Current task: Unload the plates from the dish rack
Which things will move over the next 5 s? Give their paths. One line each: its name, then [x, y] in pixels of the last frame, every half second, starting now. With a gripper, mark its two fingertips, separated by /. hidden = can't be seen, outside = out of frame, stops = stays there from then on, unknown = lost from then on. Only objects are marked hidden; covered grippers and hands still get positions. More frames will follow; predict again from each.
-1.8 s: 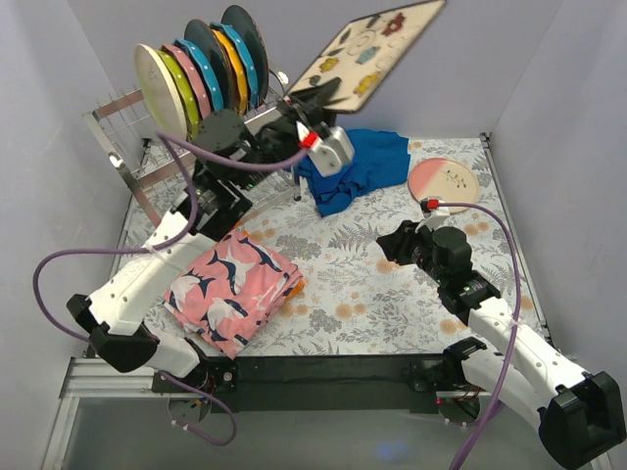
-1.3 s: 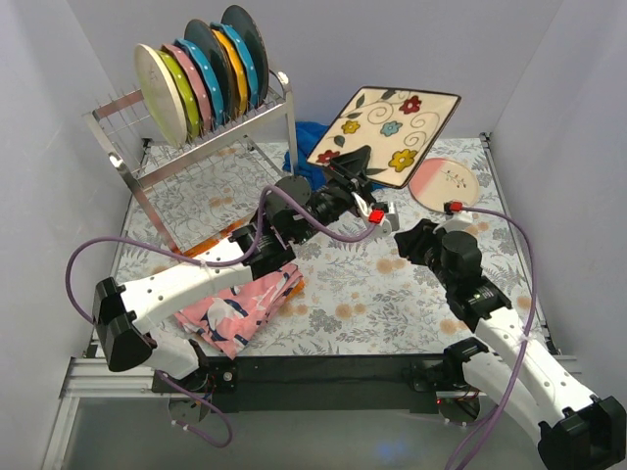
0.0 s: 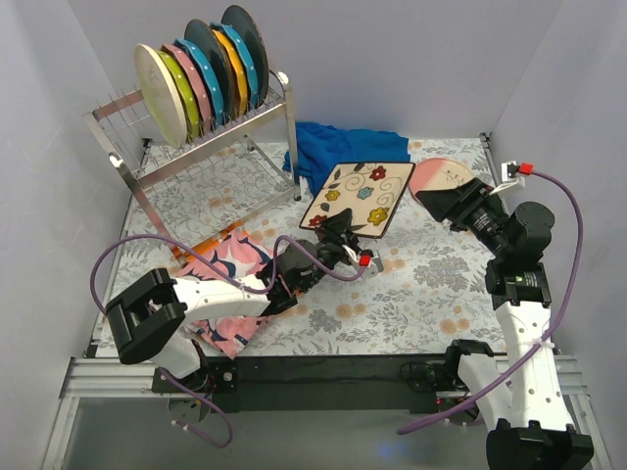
square floral plate: [358, 199] [360, 204] [365, 218] [369, 225] [369, 231] [375, 233] [381, 236] [388, 240] [388, 246] stops
robot's left gripper: [351, 209]/[353, 214] [352, 215]/[354, 220] [358, 226]/[360, 231] [363, 234]/[364, 239] [362, 242]/[363, 247] [358, 238]/[367, 258] [354, 261]/[369, 285] [323, 247]/[343, 263] [301, 249]/[323, 262] stops
robot's right gripper: [418, 191]/[431, 196] [411, 201]/[422, 209] [404, 207]/[415, 215] [392, 221]/[400, 228] [395, 236]/[395, 236] [396, 235]/[396, 235] [410, 234]/[410, 234] [414, 239]/[414, 239] [412, 248]/[412, 248] [411, 247]/[411, 247] [407, 260]/[407, 260]

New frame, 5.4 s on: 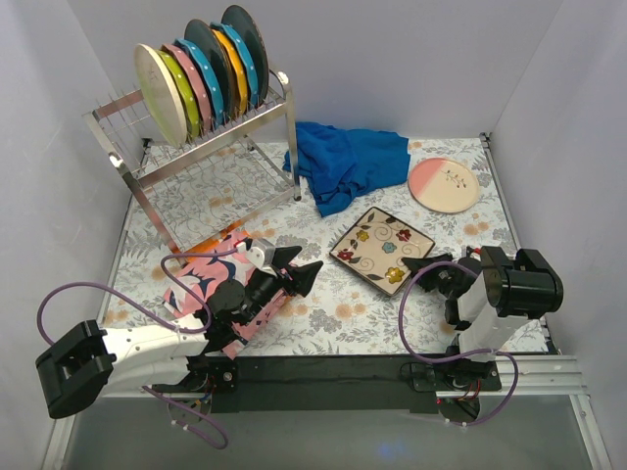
square floral plate: [382, 250] [383, 247] [387, 241] [386, 238] [385, 236] [383, 233] [380, 230] stops
robot's left gripper: [301, 247]/[322, 260] [301, 247]/[322, 261] [302, 248]/[323, 262] [302, 248]/[323, 263] [301, 247]/[322, 262] [301, 247]/[322, 262] [300, 247]/[322, 262] [298, 246]/[320, 261] [297, 232]/[322, 244] [300, 216]/[327, 226] [267, 136]/[302, 139]
robot's right gripper: [404, 259]/[404, 259] [406, 257]/[406, 257] [409, 252]/[409, 252] [405, 245]/[406, 250] [409, 245]/[411, 254] [407, 243]/[410, 249] [404, 238]/[406, 243] [408, 234]/[416, 249] [393, 233]/[415, 245] [391, 238]/[416, 242] [385, 244]/[408, 245]

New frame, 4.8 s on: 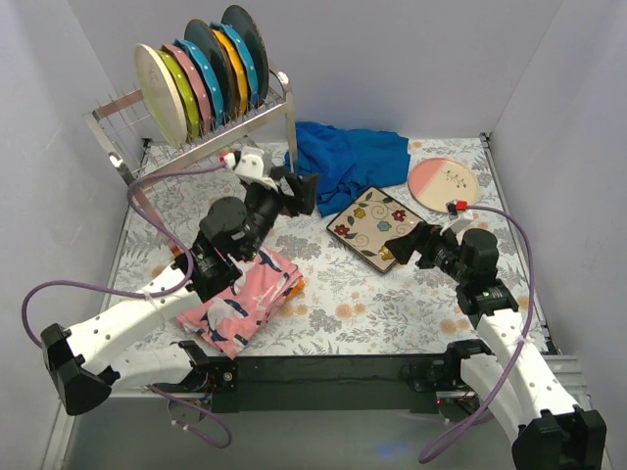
robot's left gripper: [286, 167]/[318, 173] [212, 83]/[251, 76] [154, 82]/[186, 70] [162, 95]/[189, 86] [151, 91]/[176, 83] [151, 97]/[176, 90] [148, 97]/[173, 91] [149, 98]/[170, 92] [155, 106]/[174, 101] [159, 104]/[169, 101] [159, 100]/[169, 98]

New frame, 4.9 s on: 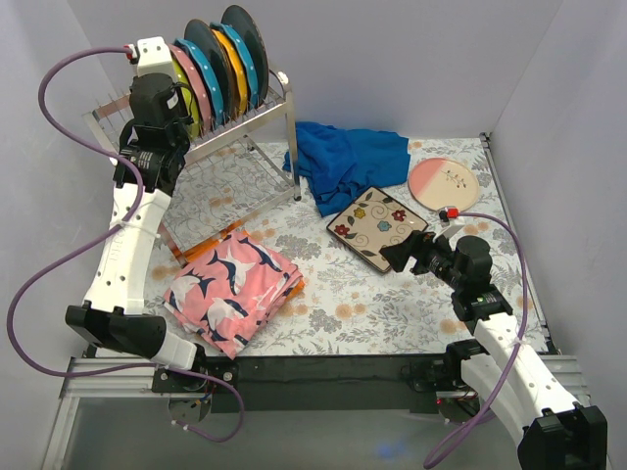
robot's left gripper: [158, 101]/[168, 99] [159, 99]/[170, 97] [158, 95]/[169, 93] [156, 81]/[167, 79] [154, 79]/[164, 78] [147, 82]/[157, 81] [151, 80]/[161, 79] [158, 79]/[168, 79] [155, 81]/[166, 81] [150, 83]/[161, 83] [150, 84]/[160, 83]

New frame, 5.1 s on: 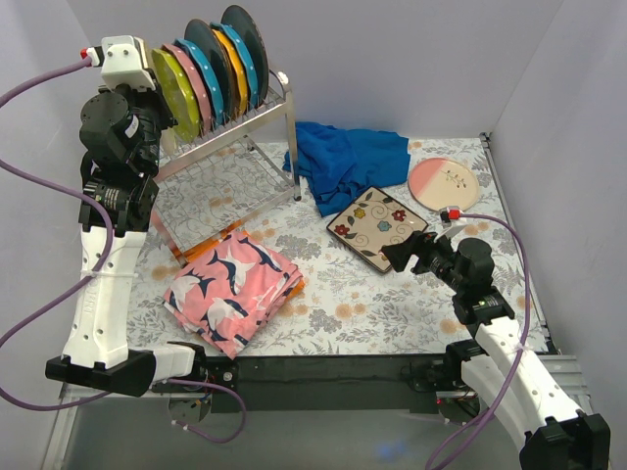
robot's left gripper: [149, 84]/[159, 83] [151, 89]/[162, 88] [149, 89]/[160, 88] [160, 84]/[171, 85] [162, 83]/[175, 84] [154, 82]/[165, 82] [150, 82]/[160, 81] [151, 84]/[160, 82] [150, 88]/[160, 86] [151, 90]/[160, 88] [140, 92]/[151, 88]
robot's right gripper: [383, 247]/[405, 244] [383, 247]/[406, 243] [383, 248]/[406, 244] [384, 248]/[407, 244] [383, 247]/[406, 243] [375, 237]/[398, 232] [284, 201]/[310, 177] [200, 181]/[226, 154] [149, 152]/[176, 128] [155, 143]/[174, 126] [162, 138]/[166, 135]

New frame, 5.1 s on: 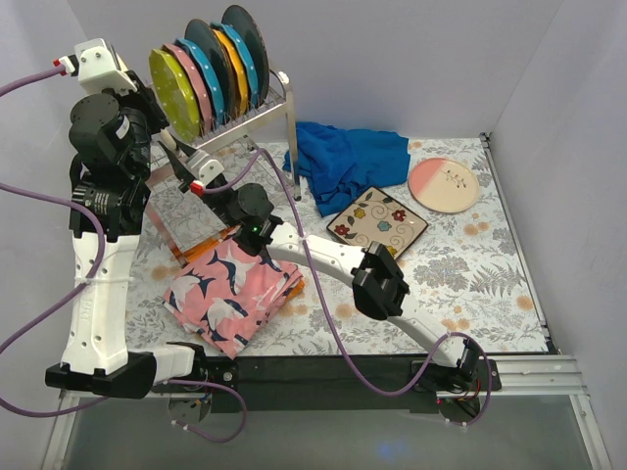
round cream plate: [142, 98] [140, 96] [148, 90] [163, 92] [172, 106] [180, 125] [208, 142] [237, 158] [272, 167] [314, 177] [361, 192]
robot's left gripper: [140, 92]/[152, 88] [137, 89]/[151, 86] [145, 78]/[160, 76] [163, 86]/[179, 88] [159, 87]/[171, 90] [171, 115]/[181, 117] [194, 134]/[203, 137] [222, 144]/[228, 146] [243, 159]/[247, 160] [297, 155]/[304, 156] [362, 174]/[370, 175]
robot's right gripper: [162, 138]/[167, 134] [161, 136]/[166, 131] [170, 126]/[175, 122] [191, 136]/[197, 131] [190, 143]/[196, 138] [199, 166]/[204, 161] [221, 185]/[226, 180] [247, 193]/[252, 189] [270, 205]/[275, 201] [308, 205]/[314, 202] [364, 221]/[370, 219]

